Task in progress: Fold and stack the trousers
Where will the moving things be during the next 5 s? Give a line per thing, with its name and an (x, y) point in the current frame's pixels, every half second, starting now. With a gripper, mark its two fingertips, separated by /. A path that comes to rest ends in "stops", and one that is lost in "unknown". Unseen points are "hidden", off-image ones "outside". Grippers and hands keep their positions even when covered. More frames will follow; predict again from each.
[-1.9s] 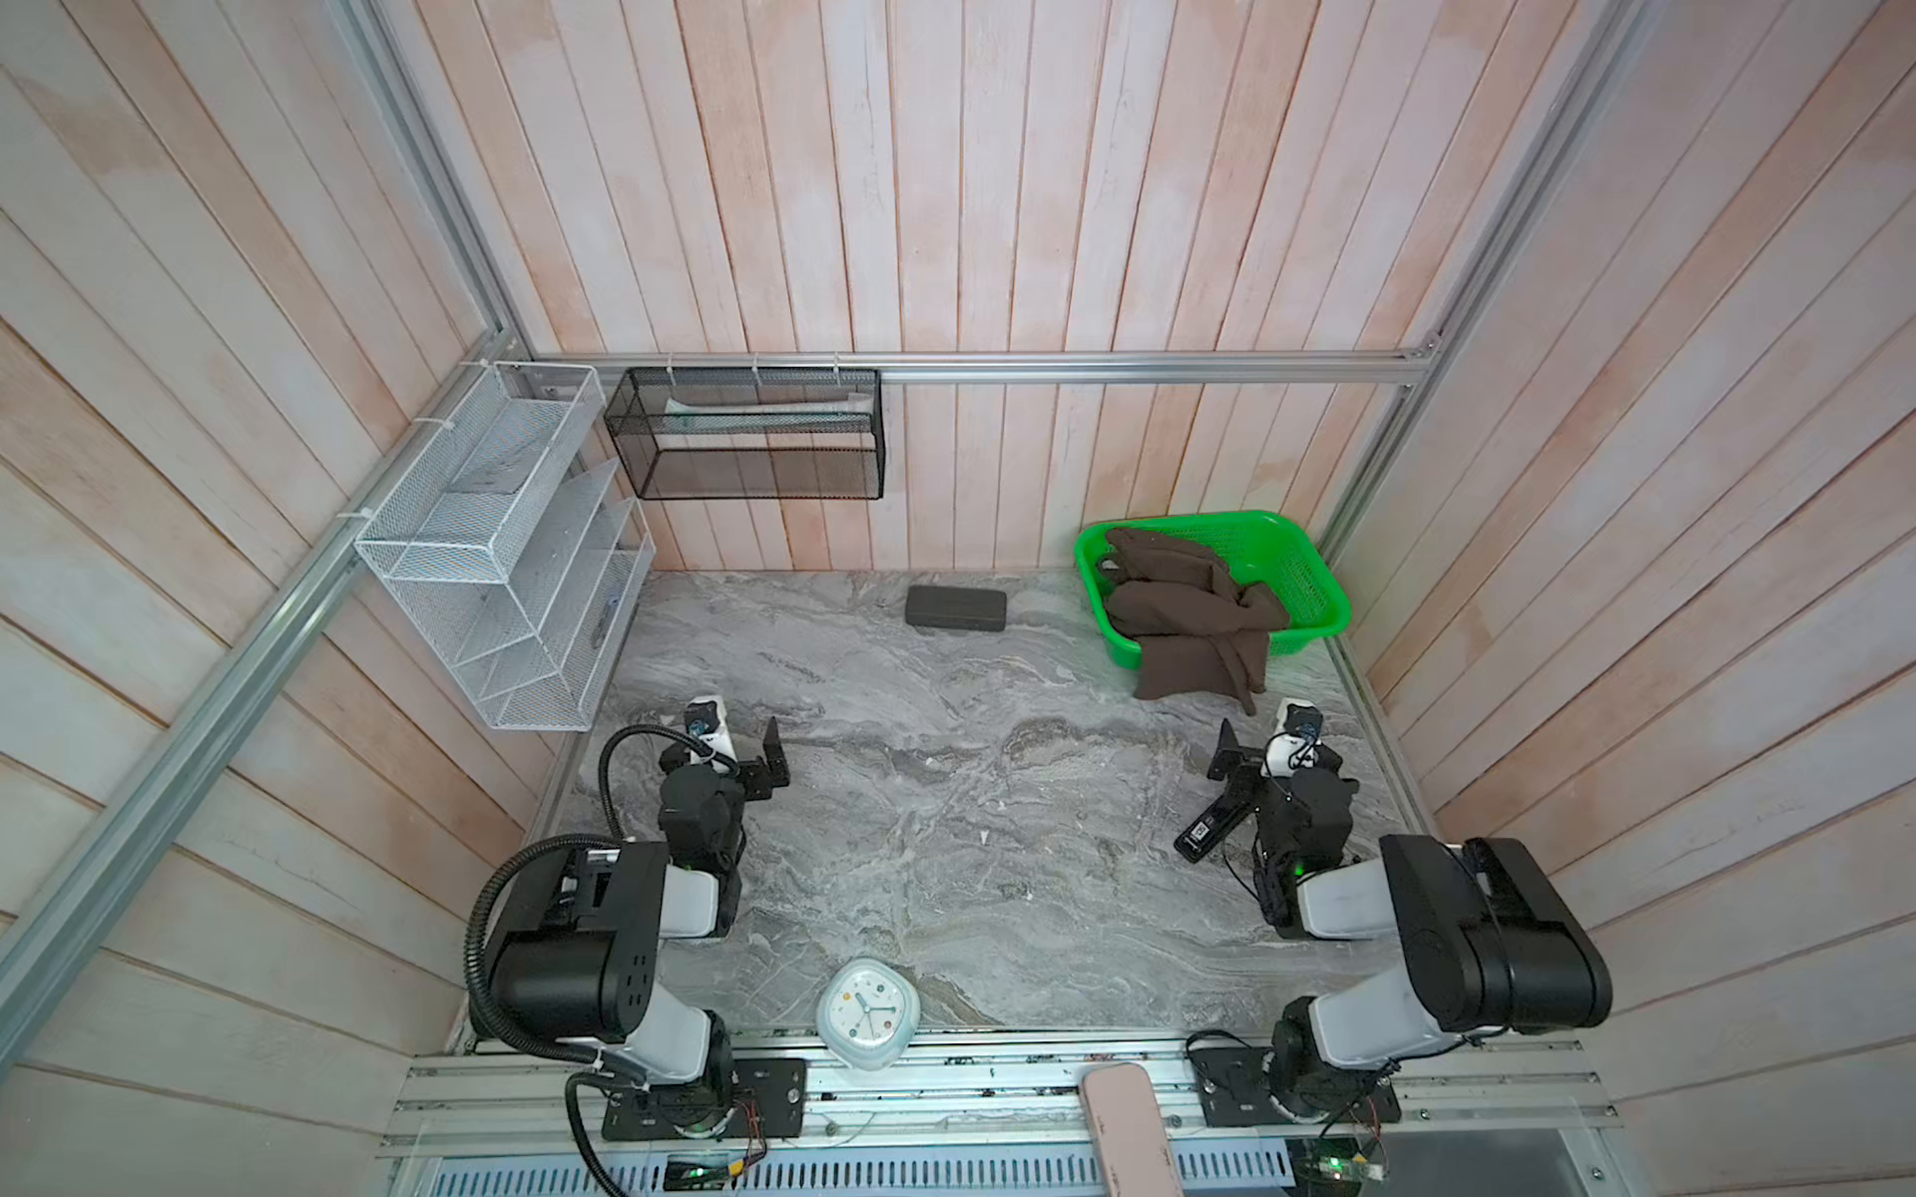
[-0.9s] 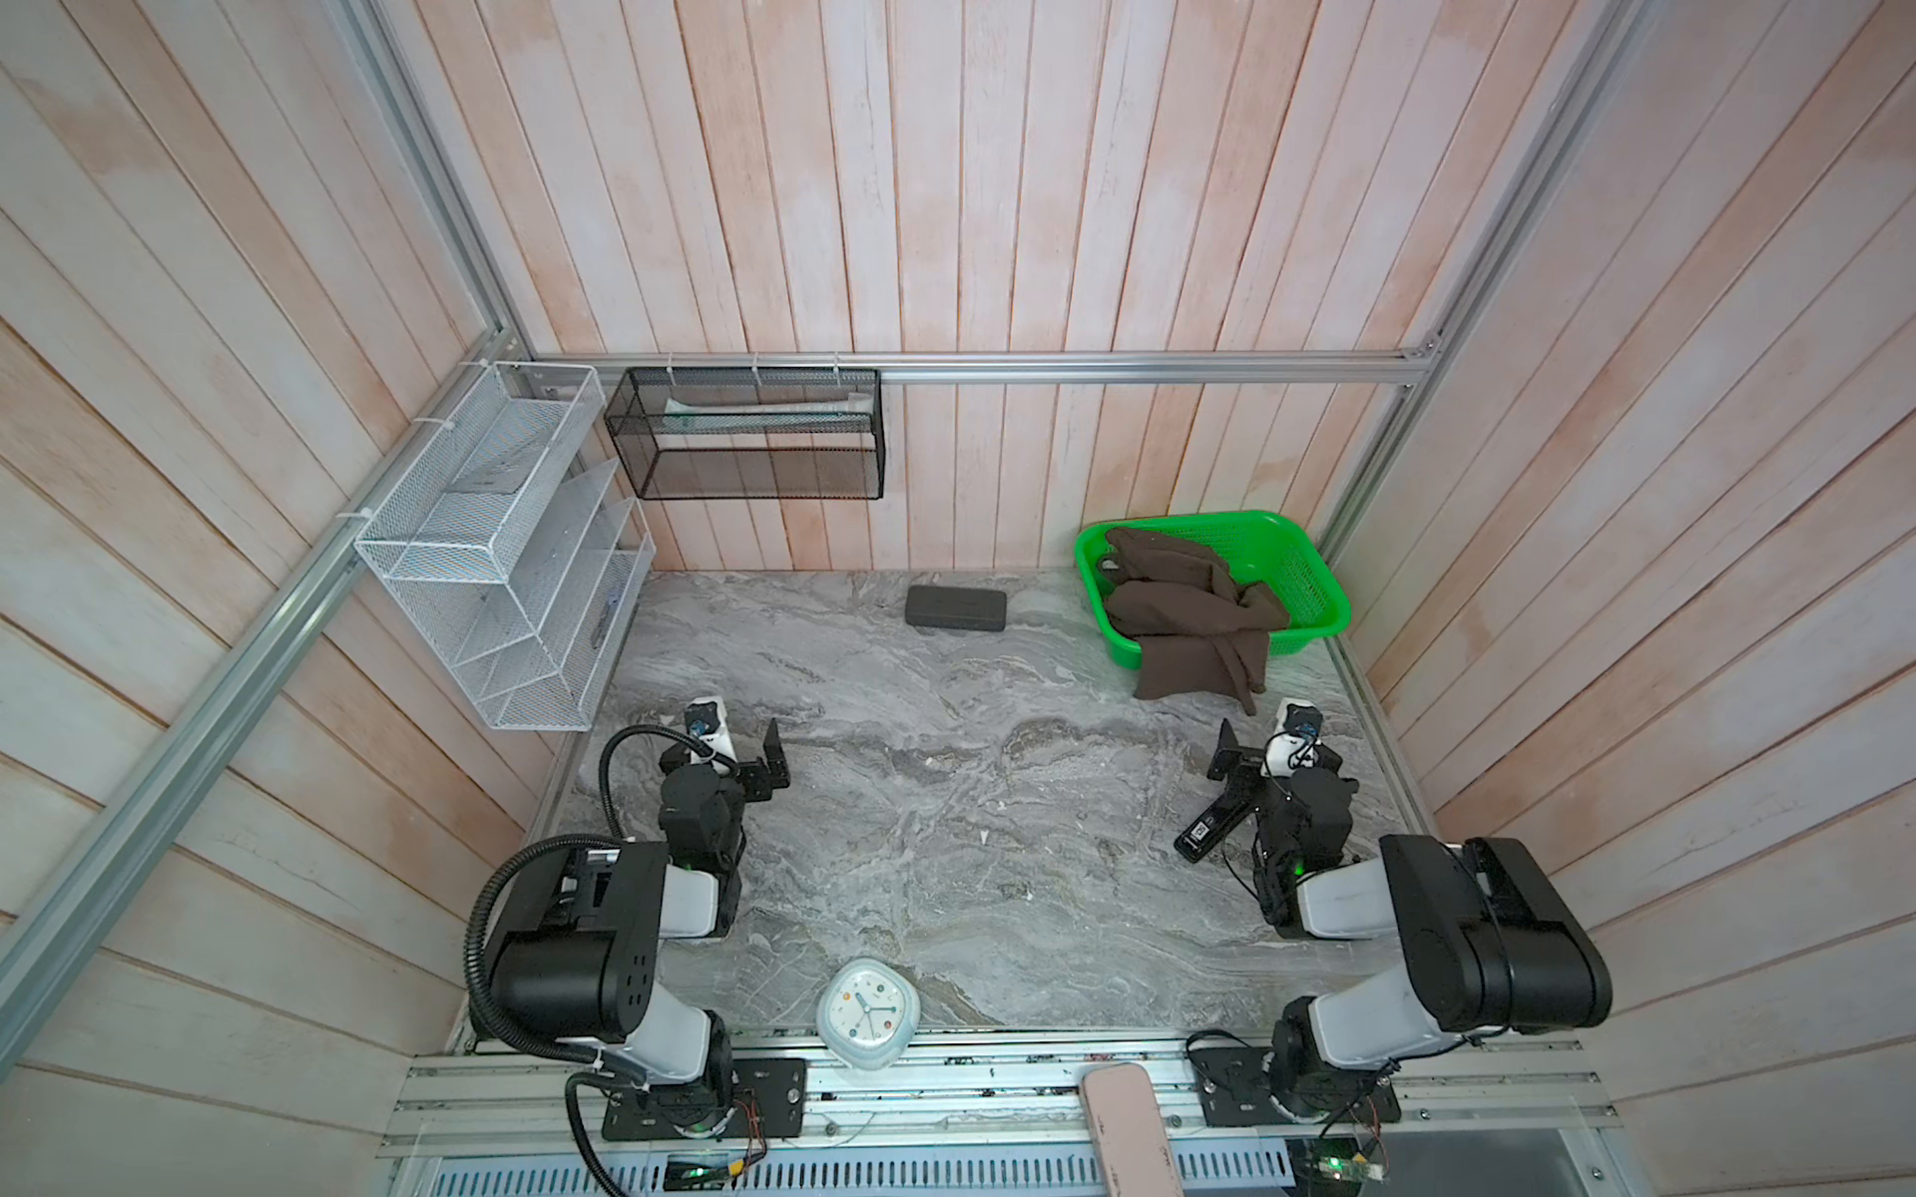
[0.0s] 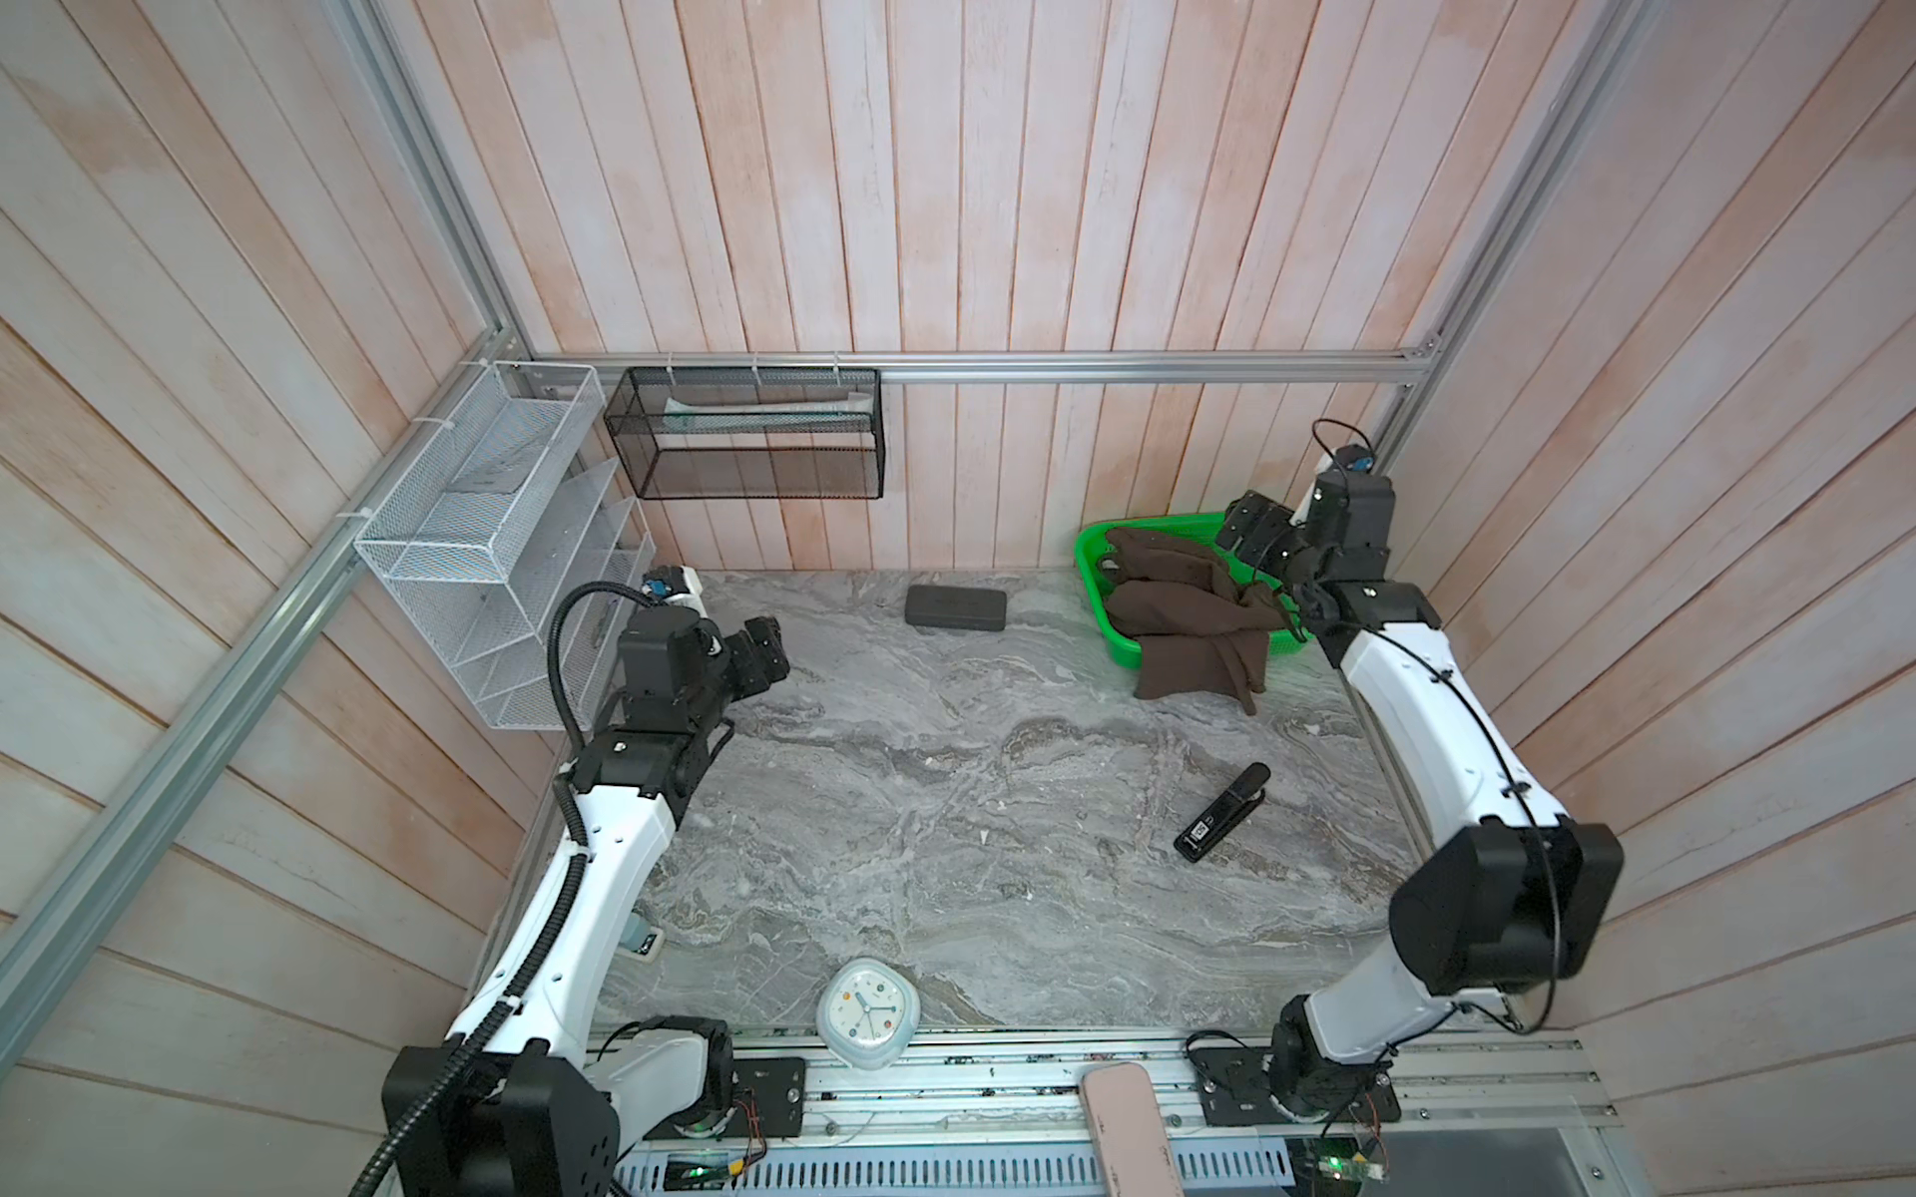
brown trousers: (1188, 613) (1188, 613) (1188, 613) (1188, 613) (1191, 613) (1194, 616) (1193, 616) (1192, 616) (1141, 542) (991, 488) (955, 814)
robot's left gripper: (711, 646)/(775, 624) (767, 672)/(827, 655) (772, 668)/(832, 653) (773, 658)/(833, 644) (775, 660)/(835, 646) (776, 660)/(836, 647) (779, 665)/(840, 652) (779, 667)/(840, 654) (764, 660)/(828, 648) (735, 662)/(805, 648) (719, 667)/(791, 652)
robot's right gripper: (1232, 507)/(1295, 539) (1163, 536)/(1225, 547) (1146, 614)/(1205, 593) (1160, 572)/(1219, 545) (1146, 574)/(1202, 555) (1149, 599)/(1204, 598) (1145, 616)/(1197, 614) (1168, 608)/(1169, 608) (1138, 408)/(1144, 408) (1057, 331)/(1063, 329) (980, 710)/(1019, 693)

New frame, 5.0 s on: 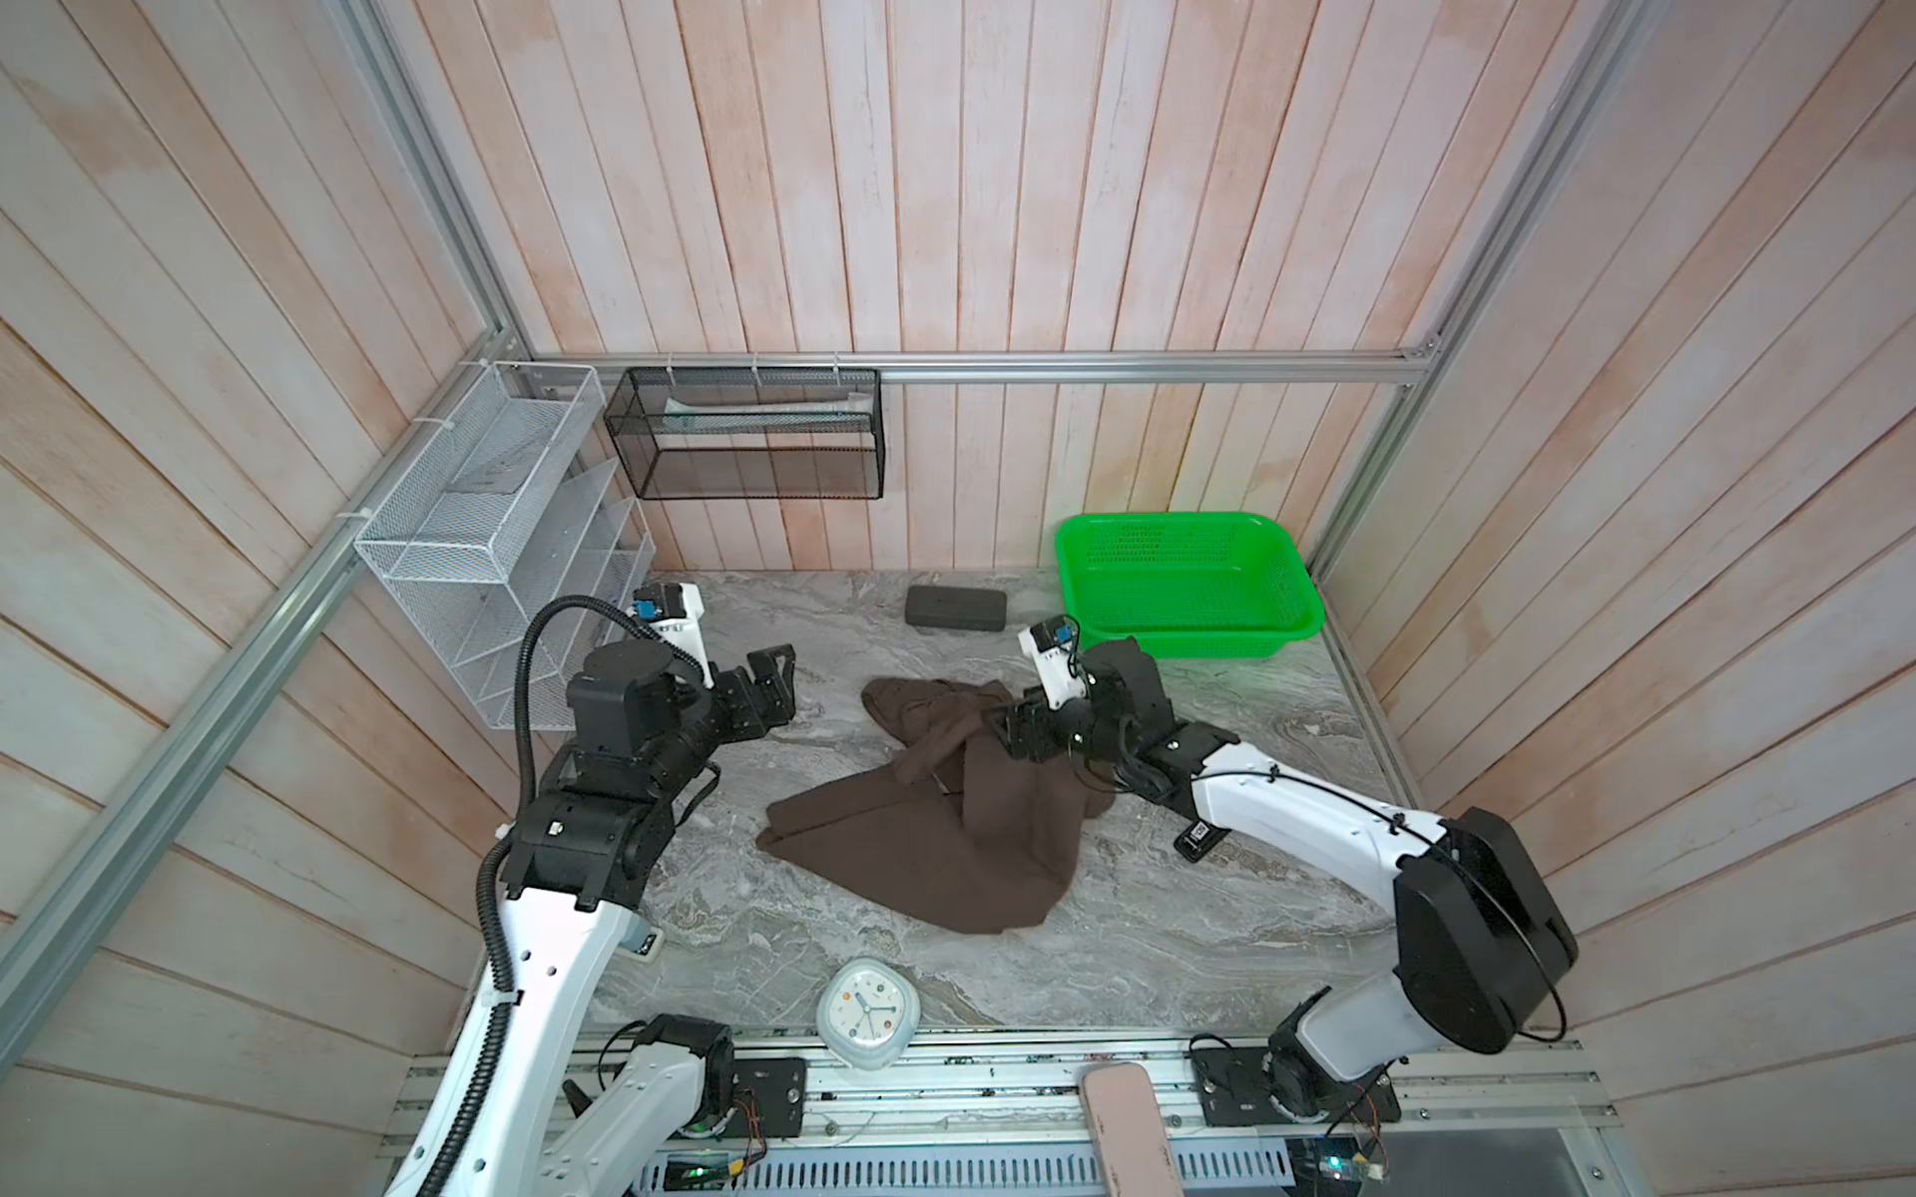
brown trousers: (955, 814) (959, 818) (963, 822) (964, 823) (959, 825) (940, 772) (964, 745) (979, 723) (982, 747) (1000, 768) (1008, 769)
robot's left gripper: (719, 667)/(791, 652) (730, 697)/(799, 681) (789, 842)/(838, 810) (792, 867)/(831, 826) (806, 859)/(823, 842) (746, 707)/(747, 706) (668, 666)/(670, 665) (658, 554)/(660, 553) (673, 663)/(675, 662) (677, 724)/(688, 714) (663, 773)/(684, 753)
robot's right gripper: (980, 710)/(1019, 693) (1030, 664)/(1099, 653) (927, 818)/(975, 759) (928, 844)/(941, 778) (921, 783)/(922, 781) (1075, 601)/(1078, 600) (1253, 663)/(1255, 665) (1311, 607)/(1311, 610) (1325, 691)/(1330, 722) (1349, 729)/(1355, 761) (1338, 747)/(1348, 792)

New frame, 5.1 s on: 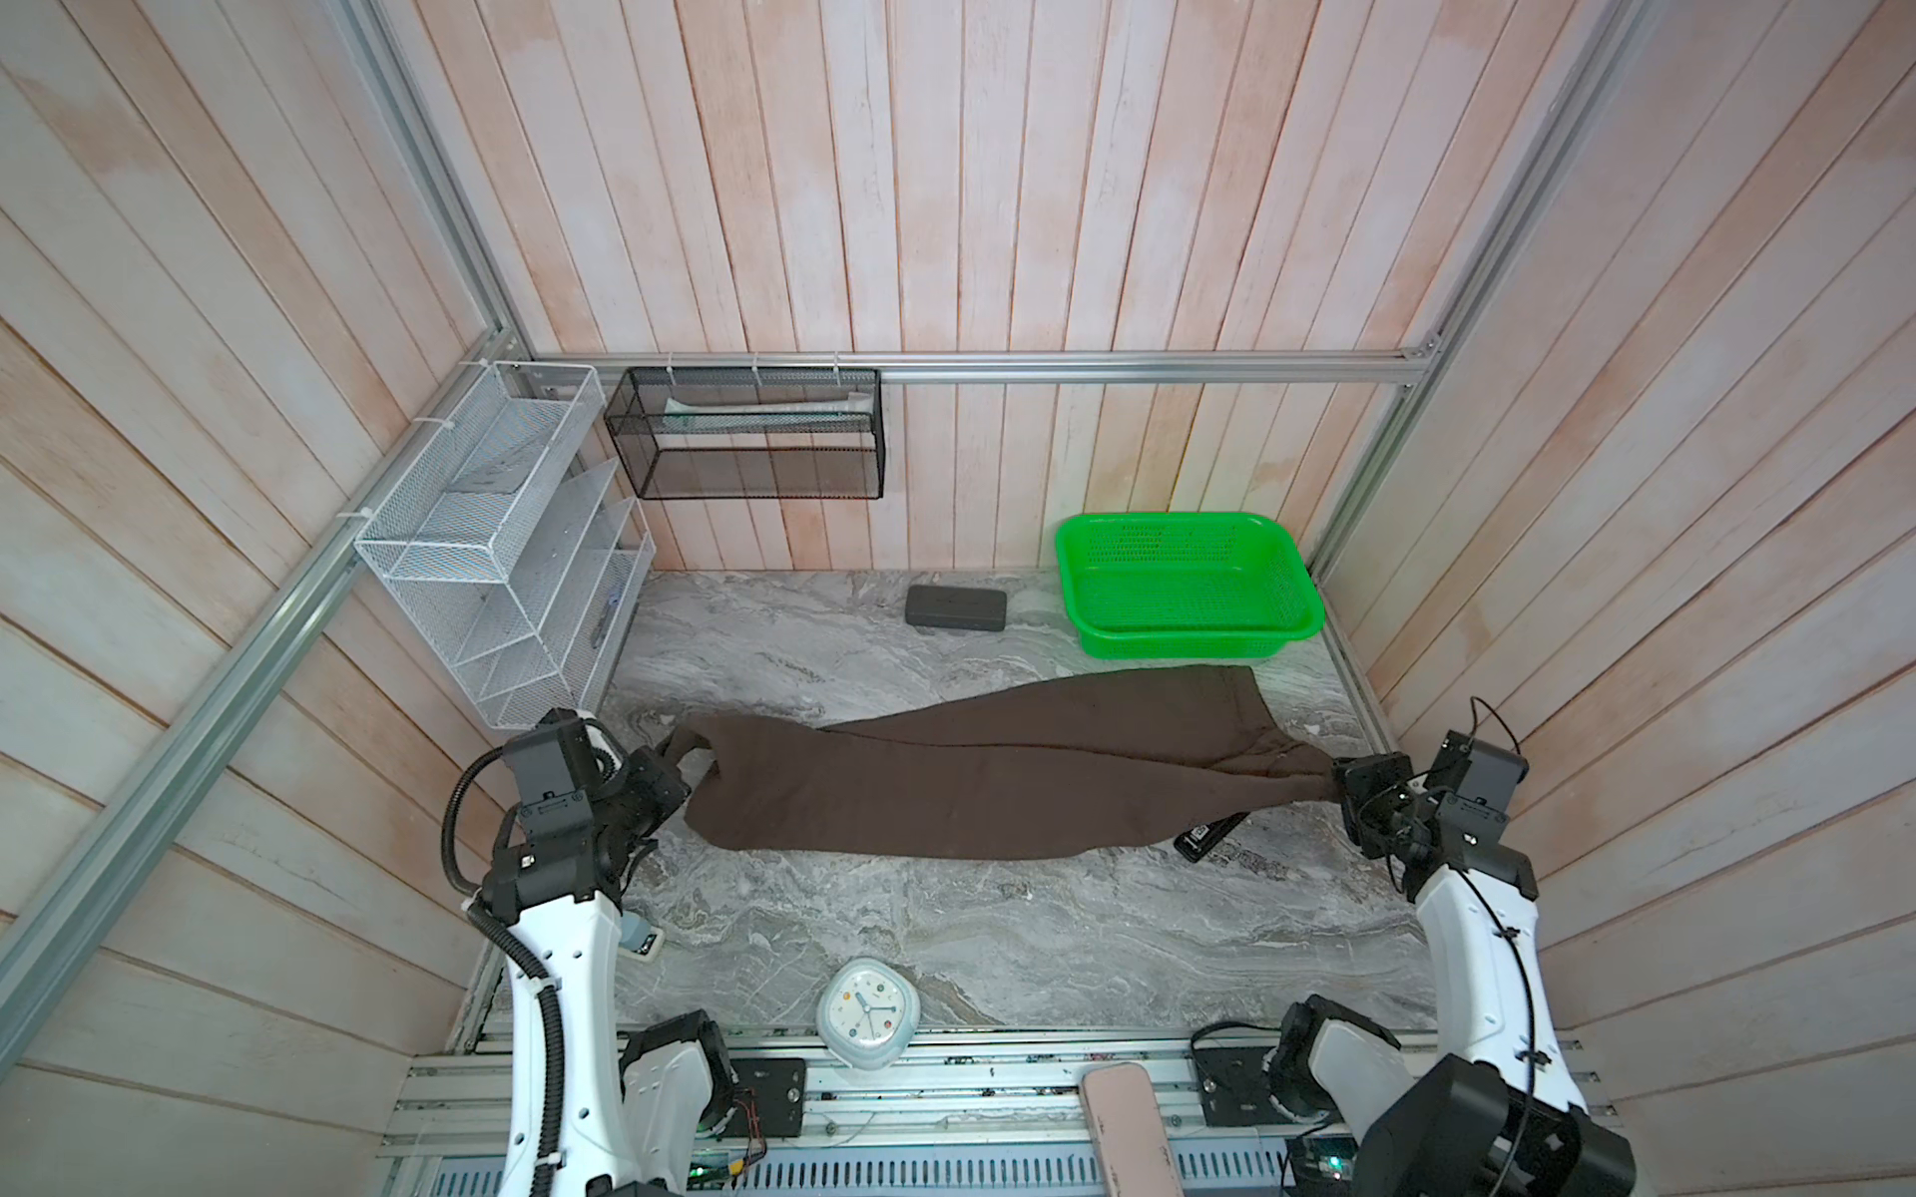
robot's left gripper: (667, 779)/(677, 769) (672, 798)/(694, 774) (696, 796)/(735, 760) (720, 832)/(760, 797) (742, 824)/(743, 824) (637, 677)/(640, 675) (653, 748)/(698, 713) (740, 850)/(769, 811) (706, 842)/(718, 798) (695, 831)/(703, 802) (667, 771)/(667, 770)
robot's right gripper: (1335, 761)/(1343, 792) (1323, 786)/(1323, 787) (1364, 790)/(1364, 792) (1369, 790)/(1369, 791) (1369, 785)/(1369, 787) (1389, 764)/(1389, 766) stops

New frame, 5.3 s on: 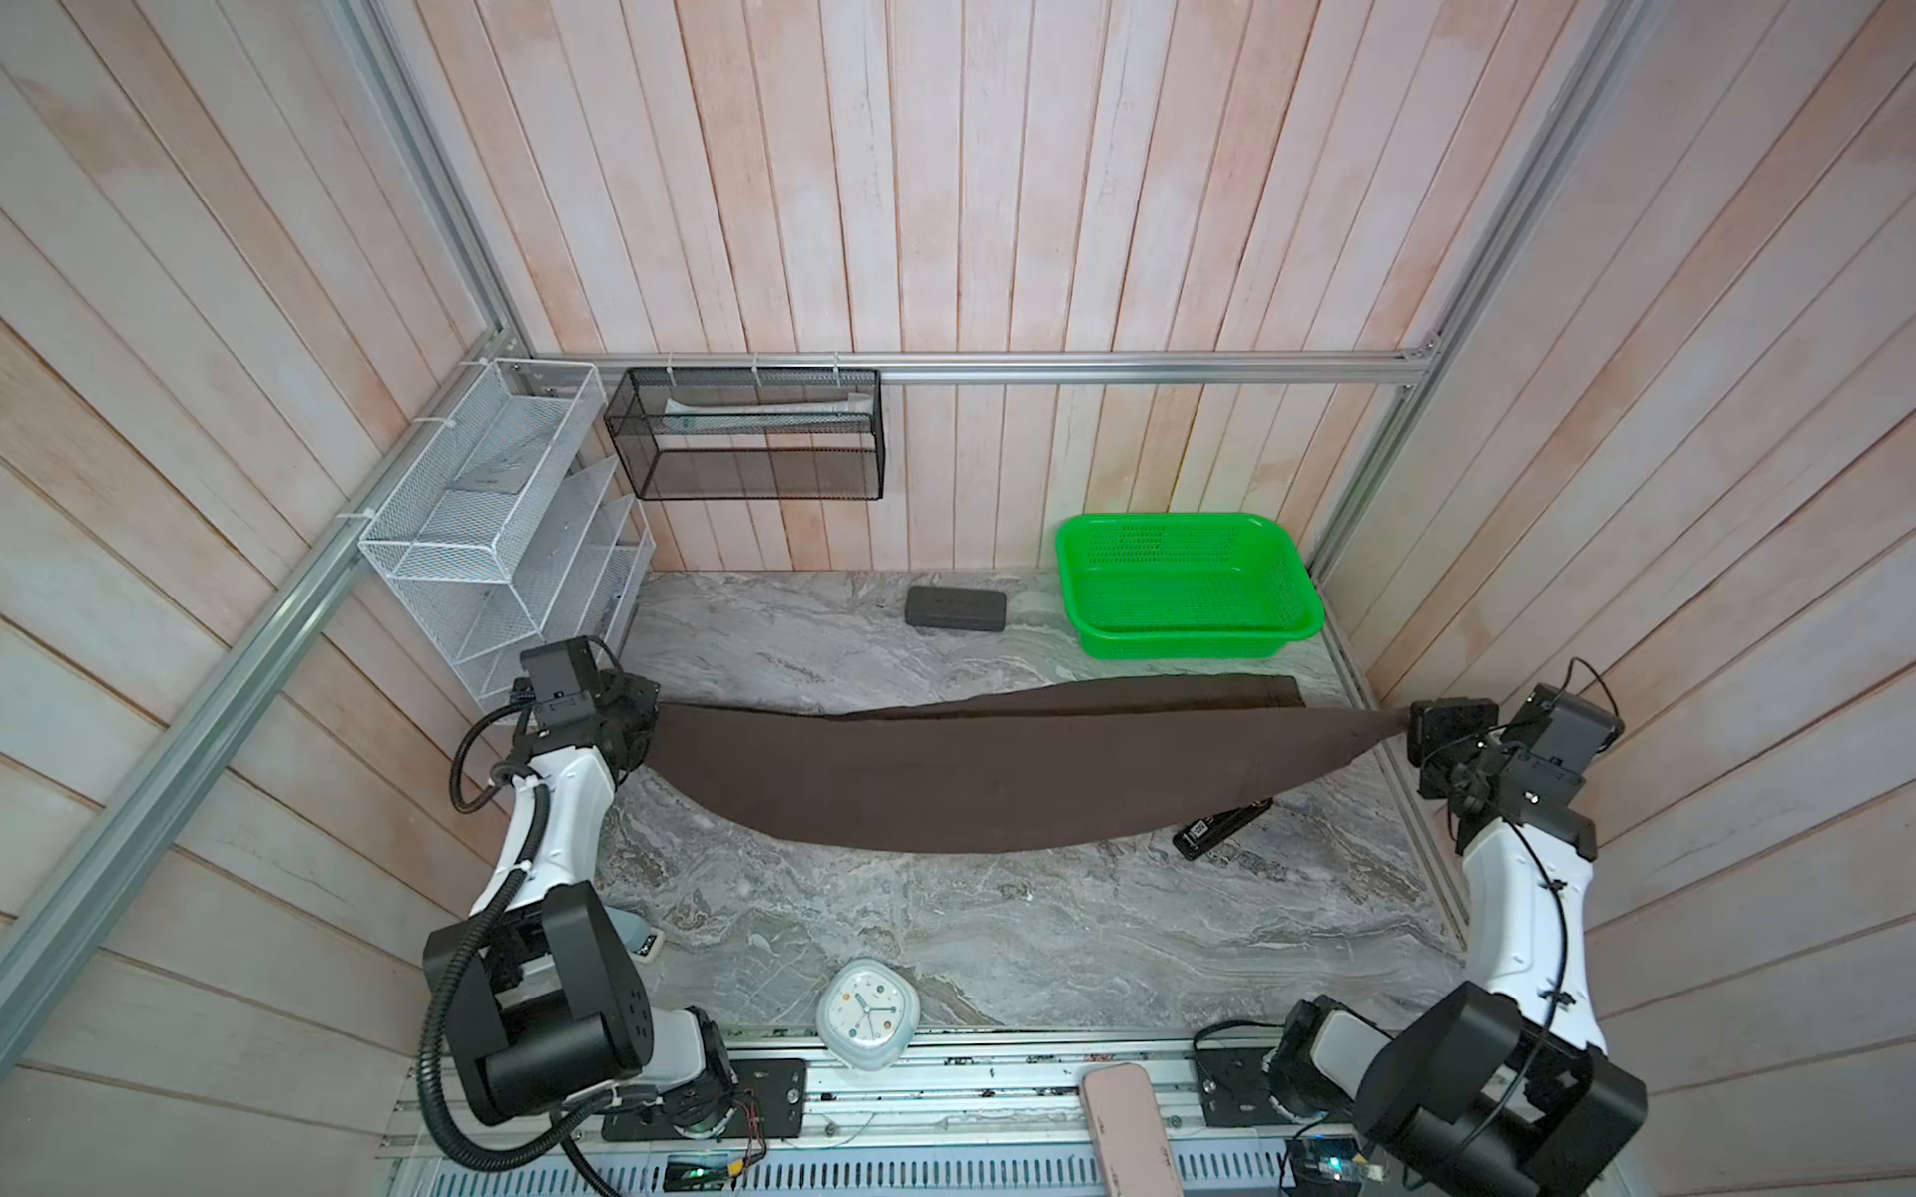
brown trousers: (1009, 763) (1024, 753) (1039, 745) (1026, 730) (1024, 651) (990, 727) (1010, 763) (1040, 784) (1051, 815) stops
robot's left gripper: (646, 702)/(646, 702) (652, 697)/(652, 697) (677, 714)/(677, 713) (714, 678)/(714, 678) (612, 428)/(612, 427) (643, 631)/(643, 631) (647, 715)/(647, 715) (619, 784)/(619, 784) (617, 832)/(618, 831) (589, 841)/(617, 792) (705, 766)/(739, 735)
robot's right gripper: (1413, 712)/(1413, 713) (1460, 621)/(1460, 622) (1421, 677)/(1421, 678) (1420, 674)/(1420, 676) (1433, 589)/(1432, 590) (1430, 701)/(1430, 702) (1412, 799)/(1412, 801) (1422, 895)/(1421, 897) (1430, 932)/(1430, 934) (1463, 870)/(1457, 937) (1338, 738)/(1350, 778)

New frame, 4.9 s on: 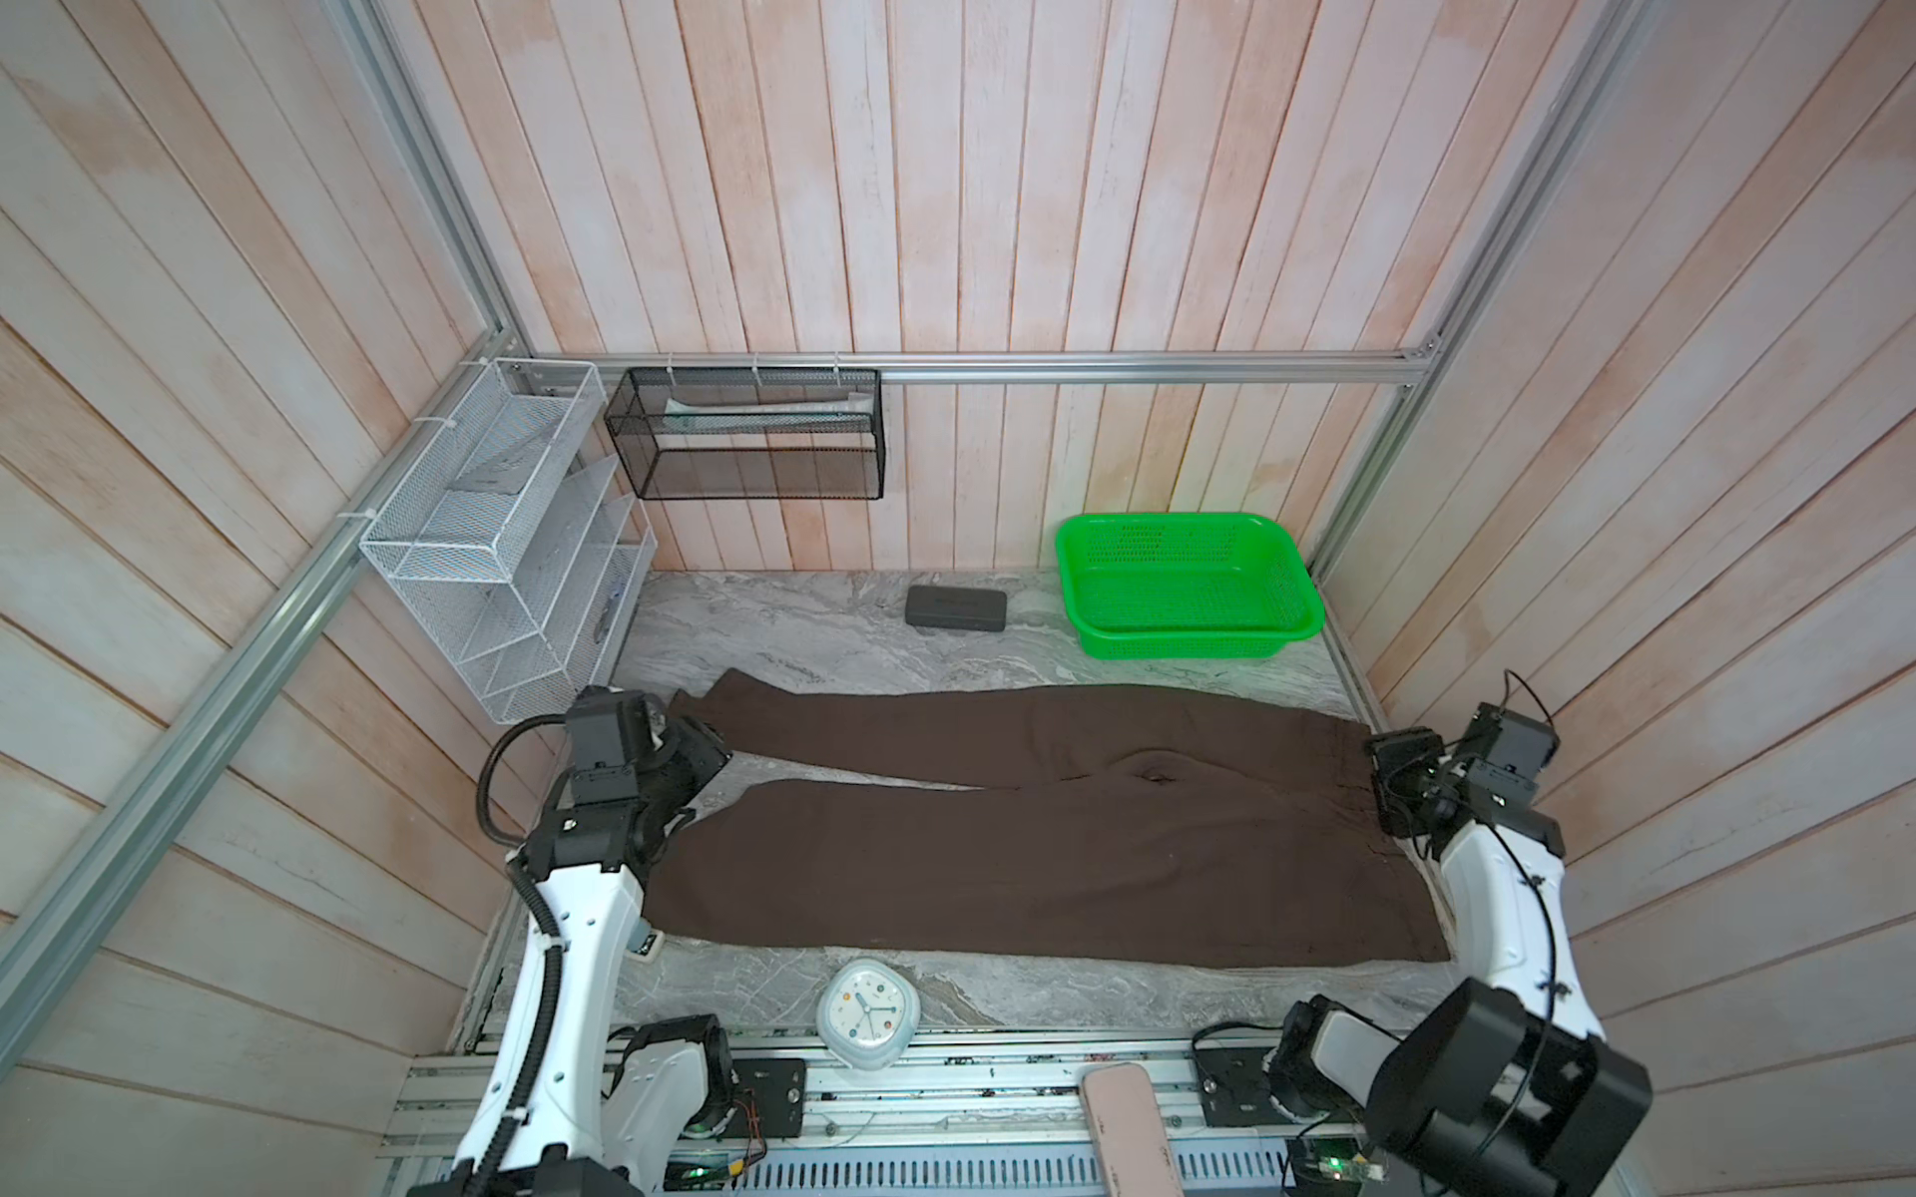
brown trousers: (1045, 829) (1045, 824) (1045, 816) (1048, 811) (1052, 811) (1064, 812) (1085, 810) (1096, 815) stops
robot's left gripper: (680, 767)/(714, 732) (737, 739)/(772, 716) (734, 701)/(771, 679) (711, 689)/(751, 666) (690, 742)/(735, 716) (731, 711)/(732, 711) (934, 599)/(935, 599) (1124, 526)/(1125, 525) (1199, 713)/(1256, 718) (1084, 694)/(1129, 702) (1124, 767)/(1166, 777)
robot's right gripper: (1371, 741)/(1381, 790) (1314, 747)/(1324, 765) (1309, 704)/(1319, 719) (1311, 696)/(1331, 727) (1296, 683)/(1319, 714) (1301, 683)/(1326, 713) (1307, 694)/(1333, 725) (1338, 693)/(1368, 728) (1374, 702)/(1409, 744) (1344, 702)/(1375, 745) (1276, 715)/(1312, 754)

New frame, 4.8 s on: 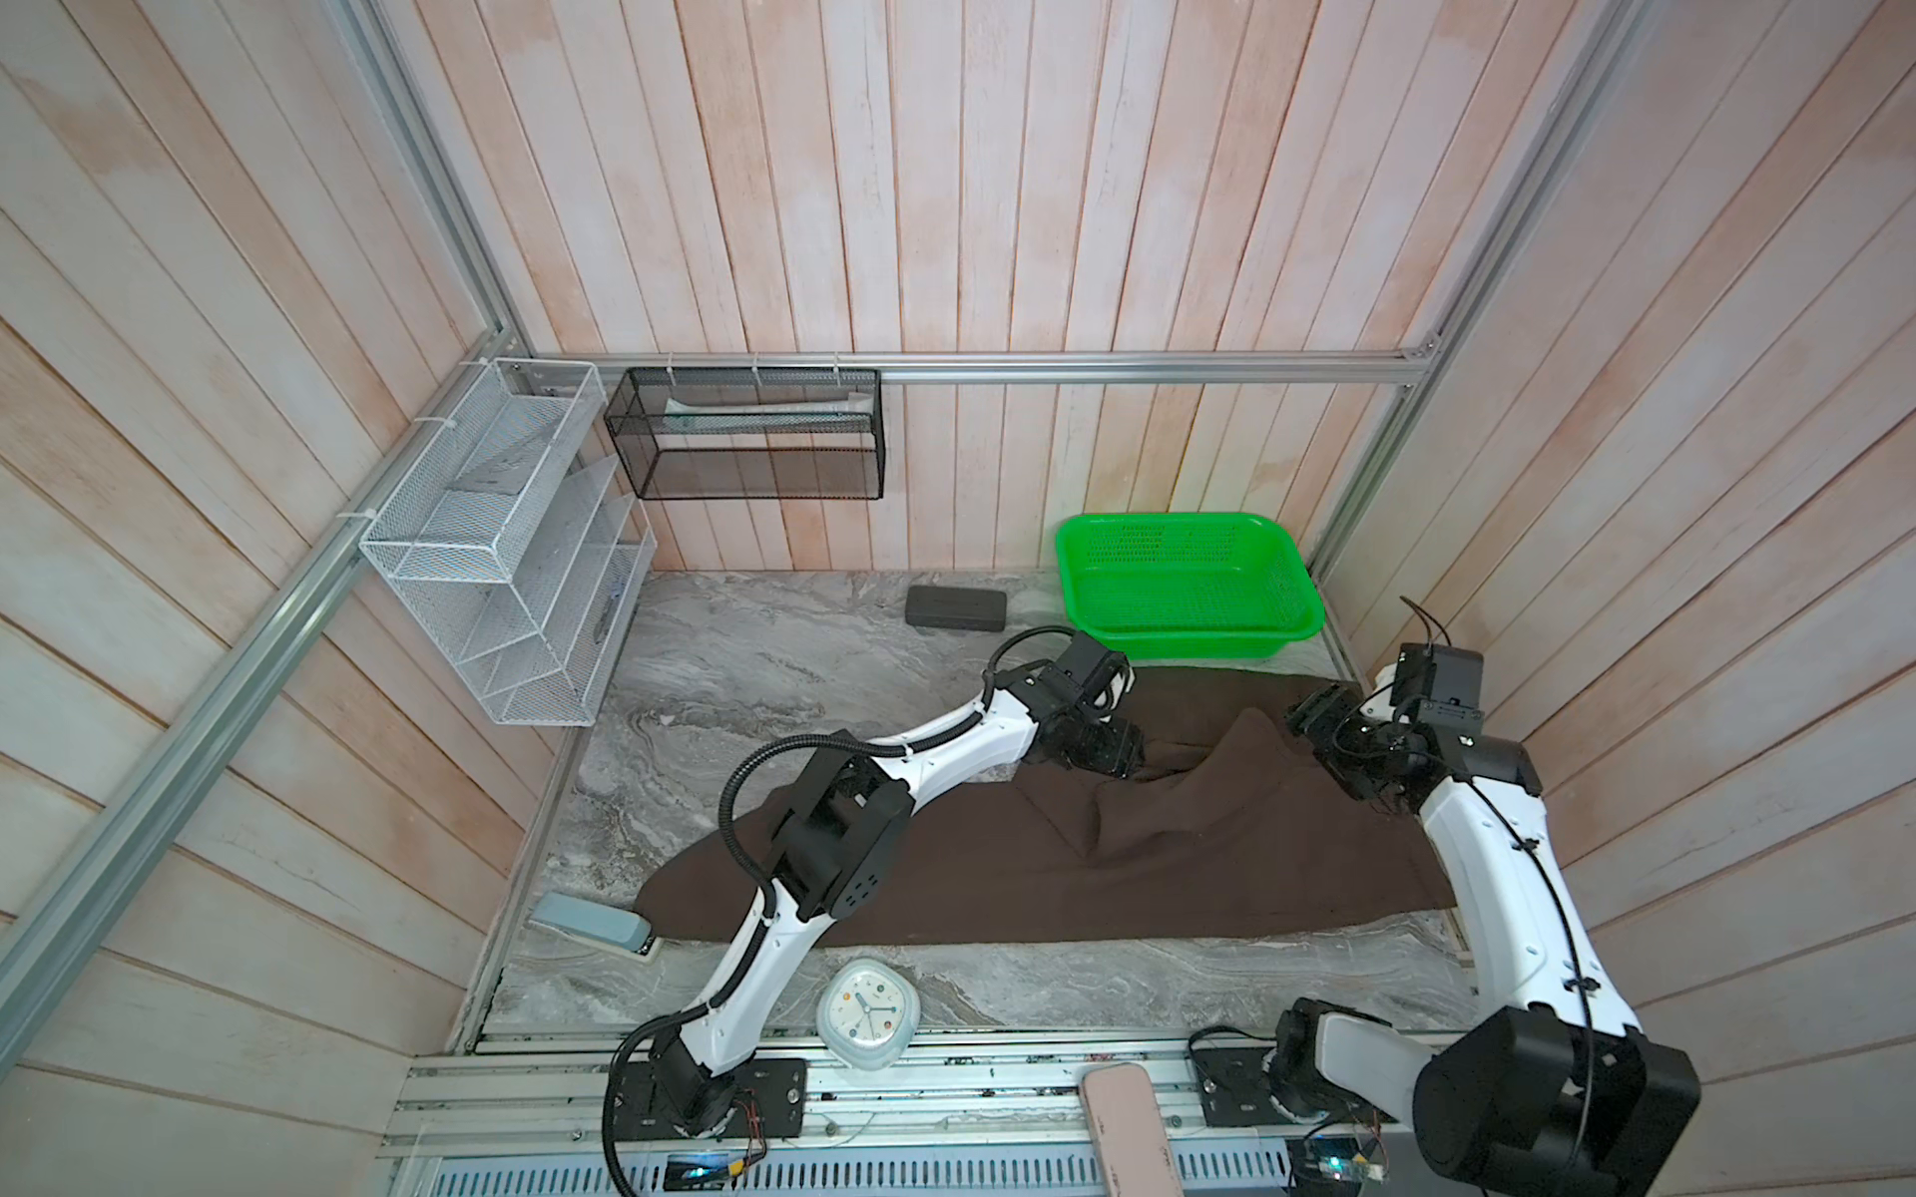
brown trousers: (1096, 829) (1096, 829) (1096, 829) (1096, 829) (1096, 829) (1089, 822) (1073, 822) (1055, 824) stops
robot's left gripper: (1101, 752)/(1143, 762) (1169, 792)/(1203, 801) (1200, 827)/(1202, 827) (1161, 761)/(1201, 778) (1163, 807)/(1182, 815) (1095, 720)/(1096, 721) (866, 646)/(866, 646) (805, 662)/(806, 662) (768, 664)/(768, 663) (755, 682)/(767, 672) (707, 754)/(754, 718)
robot's right gripper: (1286, 713)/(1321, 753) (1275, 719)/(1311, 757) (1278, 718)/(1315, 757) (1282, 721)/(1319, 760) (1282, 724)/(1319, 763) (1281, 723)/(1318, 762) (1215, 718)/(1252, 751) (1165, 734)/(1203, 760) (1189, 751)/(1189, 751) (1254, 769)/(1254, 769) (1273, 732)/(1277, 736)

